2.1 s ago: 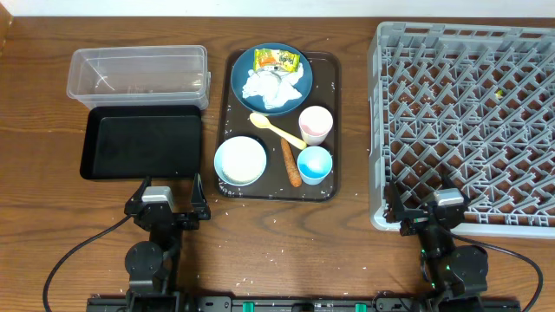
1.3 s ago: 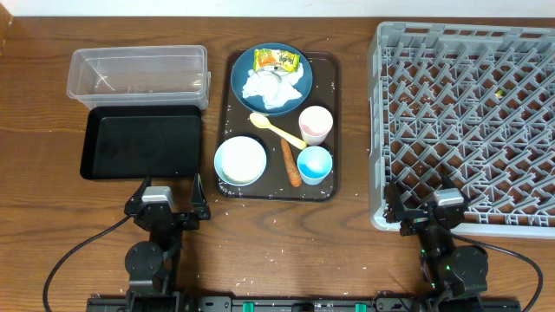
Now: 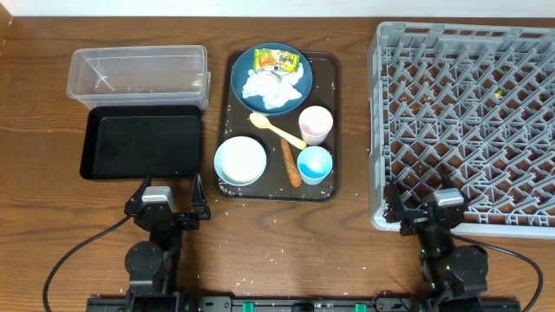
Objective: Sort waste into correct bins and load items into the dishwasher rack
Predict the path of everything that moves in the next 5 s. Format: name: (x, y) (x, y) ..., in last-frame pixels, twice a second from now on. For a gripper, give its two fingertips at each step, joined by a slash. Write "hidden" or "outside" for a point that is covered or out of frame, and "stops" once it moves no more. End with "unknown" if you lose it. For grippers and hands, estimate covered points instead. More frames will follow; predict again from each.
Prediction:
yellow snack wrapper: (277, 61) (277, 61) (277, 61) (277, 61) (277, 61) (277, 61) (277, 61) hidden (267, 39) hidden hidden
crumpled white napkin: (262, 84) (262, 84) (262, 84) (262, 84) (262, 84) (262, 84) (264, 86) (263, 79) (233, 72) (177, 79) (164, 84)
crumpled white napkin: (283, 88) (283, 88) (283, 88) (283, 88) (283, 88) (283, 88) (286, 88) (284, 81) (248, 76) (183, 82) (165, 106)
robot's left gripper: (152, 178)/(197, 176) (155, 175)/(201, 175) (150, 125)/(201, 131) (207, 39)/(255, 43) (256, 35)/(298, 39) (253, 60)/(284, 48) (258, 76)/(279, 66) (275, 74)/(276, 74) (231, 29)/(232, 28) (152, 49)/(153, 48) (142, 66)/(160, 67)
robot's right gripper: (392, 182)/(439, 174) (396, 174)/(447, 164) (395, 172)/(447, 157) (391, 155)/(442, 138) (379, 150)/(426, 137) (378, 154)/(423, 141) (378, 154)/(423, 142) (378, 154)/(422, 141) stops

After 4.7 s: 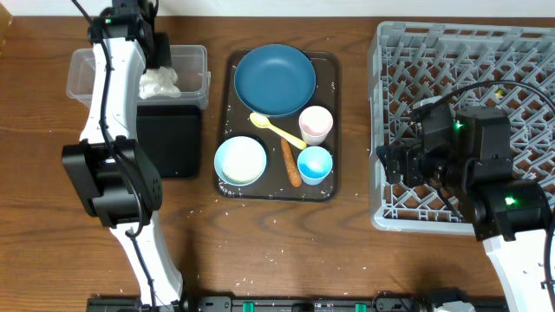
crumpled white napkin: (158, 81) (167, 85) (171, 87) (171, 87) (171, 87) (171, 87) (171, 87) (171, 87) hidden (171, 87) (171, 87)
crumpled white napkin: (161, 84) (168, 117) (166, 135) (162, 134) (162, 134) hidden hidden (179, 87) hidden (175, 82) (175, 82)
robot's left gripper: (149, 60)/(150, 60) (138, 66)/(162, 67) (119, 77)/(146, 73) (160, 132)/(178, 122) (175, 134)/(176, 134) (160, 89)/(161, 88) (158, 72)/(178, 65) (160, 66)/(195, 58) (225, 127)/(255, 125) (255, 156)/(273, 157) (263, 169)/(267, 169)

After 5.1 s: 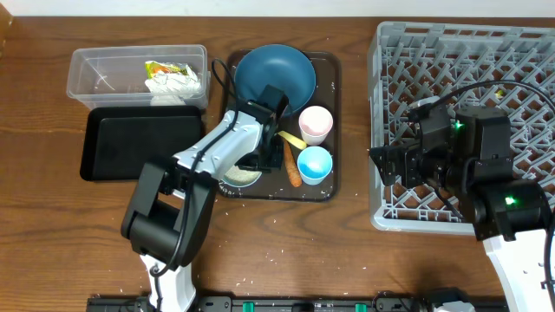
light blue bowl: (238, 162) (237, 161) (188, 138) (146, 135) (151, 124) (152, 118) (155, 122) (158, 126) (188, 131) (219, 137) (244, 151)
white rice: (240, 166) (238, 165) (189, 144) (142, 148) (147, 156) (153, 154) stops
robot's left gripper: (263, 168)/(265, 168) (261, 165)/(262, 165) (203, 128)/(204, 127) (154, 120)/(154, 120) (147, 104)/(147, 103) (145, 100)/(145, 99) (148, 101)/(147, 100) (154, 106)/(154, 106) (151, 97)/(151, 97) (224, 115)/(224, 115) (273, 154)/(274, 154)

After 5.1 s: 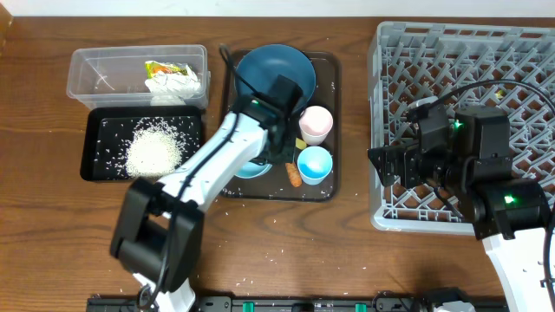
light blue cup: (314, 165) (314, 165) (314, 165) (314, 167) (309, 152) (295, 106) (298, 92) (313, 90) (348, 112) (395, 152) (420, 173)
robot's left gripper: (275, 156)/(276, 156) (261, 162)/(279, 165) (278, 152)/(299, 153) (296, 161)/(307, 164) (297, 148)/(297, 148) (274, 96)/(274, 96) (289, 102)/(290, 102) (289, 106)/(292, 99) (275, 106)/(285, 98) (232, 103)/(248, 97) (223, 106)/(239, 100)
robot's right gripper: (369, 154)/(412, 141) (369, 156)/(412, 144) (369, 157)/(412, 144) (369, 157)/(412, 144) (364, 148)/(405, 134) (331, 120)/(355, 90) (308, 115)/(315, 82) (305, 111)/(308, 90) (394, 96)/(404, 99) (426, 152)/(453, 158) (411, 158)/(437, 163)

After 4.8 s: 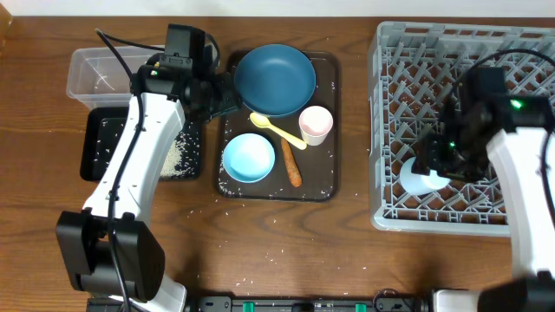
light blue cup: (423, 177) (414, 168) (406, 161) stops
pink cup: (316, 125) (316, 125) (316, 125) (316, 125) (317, 128) (319, 133) (301, 96) (308, 95) (311, 99) (403, 137) (474, 170)
robot's left gripper: (224, 104)/(241, 98) (222, 107)/(239, 101) (223, 110)/(240, 104) (263, 103)/(285, 101) (296, 121)/(314, 123) (306, 129)/(307, 129) (284, 99)/(284, 98) (294, 100)/(295, 99) (300, 106)/(303, 101) (272, 109)/(283, 103) (238, 112)/(253, 107)
robot's right gripper: (415, 170)/(442, 175) (410, 149)/(435, 153) (391, 159)/(426, 163) (390, 136)/(435, 140) (397, 129)/(445, 131) (397, 128)/(445, 130) (363, 101)/(399, 96) (320, 111)/(330, 89) (310, 111)/(312, 98) (415, 128)/(436, 133) (464, 168)/(486, 181)

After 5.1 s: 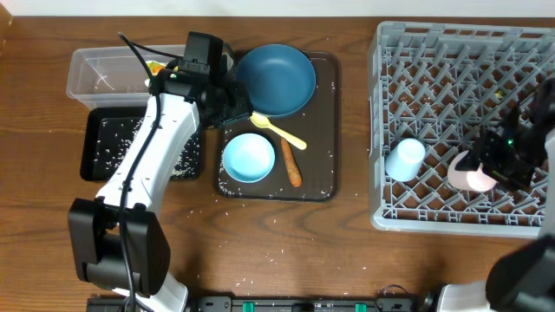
light blue bowl: (249, 158) (249, 158) (249, 158) (249, 158) (249, 158) (249, 158) (247, 166) (258, 156) hidden hidden (434, 51)
pink cup: (472, 172) (458, 175) stops
robot's left gripper: (237, 112)/(251, 107) (236, 112)/(250, 107) (234, 121)/(249, 116) (217, 131)/(234, 127) (212, 137)/(229, 133) (166, 133)/(185, 123) (147, 138)/(184, 119) stops
robot's right gripper: (461, 169)/(483, 182) (445, 154)/(483, 176) (451, 109)/(490, 126) (354, 102)/(388, 99) (314, 115)/(343, 112) (263, 155)/(284, 151) (269, 166)/(269, 166) (308, 124)/(308, 124) (466, 43)/(466, 43) (452, 50)/(452, 50) (449, 48)/(449, 48)

